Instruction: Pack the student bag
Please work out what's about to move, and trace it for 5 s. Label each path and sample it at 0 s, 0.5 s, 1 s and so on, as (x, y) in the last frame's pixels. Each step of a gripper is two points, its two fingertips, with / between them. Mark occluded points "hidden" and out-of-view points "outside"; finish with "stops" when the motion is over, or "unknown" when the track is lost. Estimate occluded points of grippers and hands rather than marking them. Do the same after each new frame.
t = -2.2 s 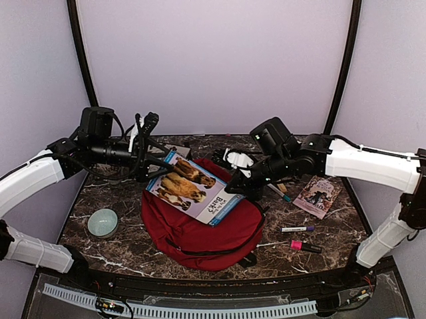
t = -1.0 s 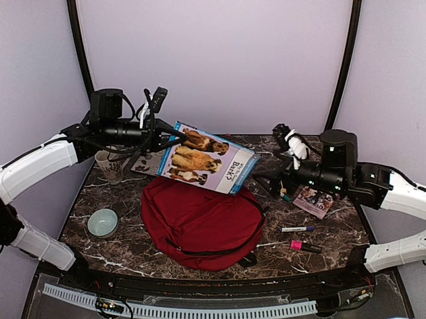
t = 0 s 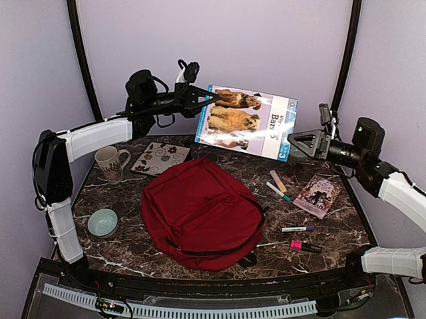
dog picture book: (247, 123) (255, 127) (273, 136) (295, 151) (305, 168) (312, 185) (313, 192) (312, 196) (311, 200) (307, 199) (303, 197)
robot's left gripper: (218, 100)/(218, 99) (225, 108)/(225, 106) (187, 135)/(209, 129) (170, 155)/(191, 158) (213, 192)/(225, 201) (231, 233)/(239, 248) (238, 246)/(241, 251) (242, 240)/(243, 241) (238, 225)/(239, 225) (229, 208)/(230, 208) (229, 193)/(230, 194)
robot's right gripper: (289, 138)/(292, 142) (284, 133)/(284, 133) (296, 135)/(296, 135) (312, 149)/(312, 149) (322, 166)/(322, 166) (328, 181)/(328, 182) (328, 191)/(328, 192) (329, 199)/(329, 200) (330, 200)/(330, 201) (329, 199)/(329, 200) (325, 196)/(325, 197)

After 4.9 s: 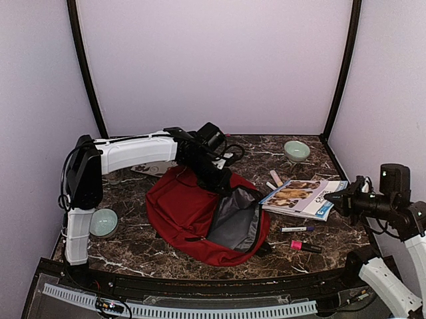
dog picture book: (304, 198) (289, 184) (268, 193) (261, 196) (260, 193) (258, 191) (245, 194) (228, 191) (210, 192) (209, 195) (210, 197)
red backpack: (207, 214) (207, 211) (207, 209) (207, 208) (207, 207) (207, 206) stops
robot's left gripper: (229, 195)/(230, 195) (228, 182)/(229, 182) (225, 176)/(226, 175) (224, 172)/(225, 172) (227, 176)/(227, 176) (228, 179)/(229, 179) (233, 170)/(234, 169) (236, 166)/(237, 165) (229, 164)/(229, 164) (227, 171)/(228, 170) (225, 171)/(226, 171)
robot's right gripper: (325, 197)/(325, 197) (318, 181)/(318, 181) (292, 190)/(292, 191) (286, 207)/(286, 208) (282, 205)/(282, 205) (282, 187)/(282, 188) (264, 192)/(264, 192) (249, 187)/(249, 187) (227, 189)/(228, 189) (232, 195)/(235, 196) (233, 193)/(245, 199)

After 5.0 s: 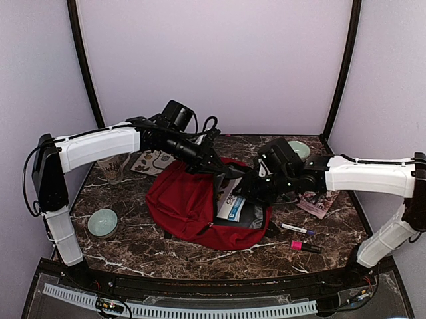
dog picture book: (210, 197) (217, 204) (219, 207) (221, 207) (222, 207) (221, 207) (220, 209) (220, 211) stops
pink paperback book: (317, 196) (317, 196) (317, 196) (317, 196) (317, 196) (317, 196) (317, 196) (317, 196) (317, 196) (311, 194) (309, 197)
robot's left gripper: (225, 171)/(226, 171) (221, 179)/(221, 178) (220, 180)/(221, 179) (218, 181)/(219, 180) (198, 175)/(198, 174) (194, 177)/(199, 173) (186, 164)/(196, 156) (173, 160)/(183, 154) (160, 166)/(171, 159) (157, 167)/(168, 160) (167, 169)/(177, 164)
robot's right gripper: (233, 193)/(245, 199) (260, 206)/(270, 213) (250, 192)/(266, 199) (266, 205)/(266, 205) (272, 210)/(272, 210) (269, 202)/(281, 207) (297, 180)/(317, 193) (324, 199)/(339, 213) (320, 205)/(326, 212) (321, 206)/(321, 206) (321, 206)/(321, 206)

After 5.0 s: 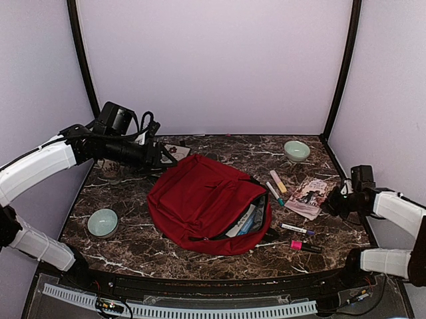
pink paperback book: (309, 197) (308, 205) (305, 205) (303, 203) (304, 189) (307, 172) (281, 162) (250, 148) (233, 141) (224, 137) (213, 132)
robot's left gripper: (167, 169)/(177, 164) (183, 171)/(193, 167) (186, 172)/(196, 168) (188, 169)/(198, 165) (187, 169)/(197, 165) (197, 161)/(207, 157) (212, 153)/(225, 140) (217, 157)/(228, 141) (220, 153)/(227, 139) (209, 136)/(210, 129) (203, 131)/(203, 129)
robot's right gripper: (321, 206)/(321, 206) (317, 211)/(320, 217) (306, 213)/(313, 226) (307, 219)/(308, 223) (307, 210)/(307, 210) (311, 176)/(311, 176) (295, 153)/(295, 153) (265, 154)/(265, 154) (251, 154)/(251, 154) (248, 148)/(248, 148) (242, 142)/(247, 153)

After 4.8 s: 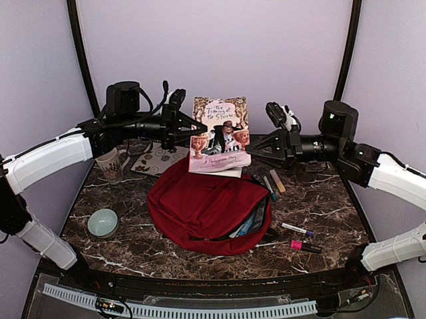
pink paperback book: (220, 136) (205, 128) (192, 123) (189, 125) (195, 129) (206, 124) (220, 124) (224, 122) (227, 125) (228, 130) (231, 134)
robot's left gripper: (206, 132)/(206, 131) (193, 125)/(194, 123) (178, 113)/(179, 112) (172, 122)/(172, 121) (184, 131)/(184, 130) (195, 125)/(196, 124) (212, 126)/(212, 124) (214, 126)/(214, 125) (217, 129)/(217, 127) (219, 134)/(219, 133) (219, 138)/(219, 137)
robot's right gripper: (246, 150)/(246, 153) (245, 139)/(255, 155) (251, 121)/(265, 140) (270, 144)/(284, 162) (267, 158)/(280, 175) (267, 144)/(279, 163) (242, 133)/(252, 153) (239, 129)/(245, 142) (242, 133)/(243, 135) (247, 137)/(249, 143) (248, 141)/(248, 142)

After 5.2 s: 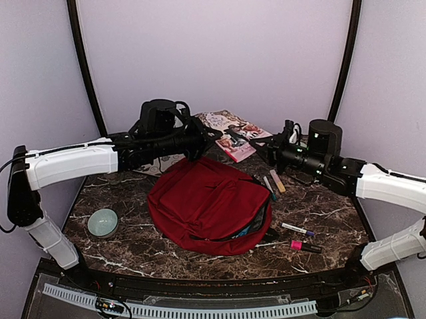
pink paperback book: (233, 136) (272, 149) (306, 165) (311, 183) (314, 192) (311, 196) (303, 196) (296, 196) (289, 196) (279, 202) (270, 209)
robot's left gripper: (218, 136)/(219, 135) (164, 137)/(190, 131) (174, 148)/(194, 146) (224, 178)/(245, 192) (244, 211)/(260, 227) (241, 217)/(245, 221) (243, 211)/(244, 212) (239, 195)/(240, 195) (241, 190)/(242, 190) (246, 190)/(247, 190) (250, 188)/(251, 188)
robot's right gripper: (252, 142)/(252, 143) (289, 147)/(289, 148) (321, 169)/(321, 169) (324, 188)/(324, 189) (325, 196)/(326, 197) (325, 200)/(326, 200) (314, 197)/(314, 198) (308, 198)/(308, 199) (307, 196)/(308, 197) (302, 201)/(302, 202) (285, 207)/(286, 208)

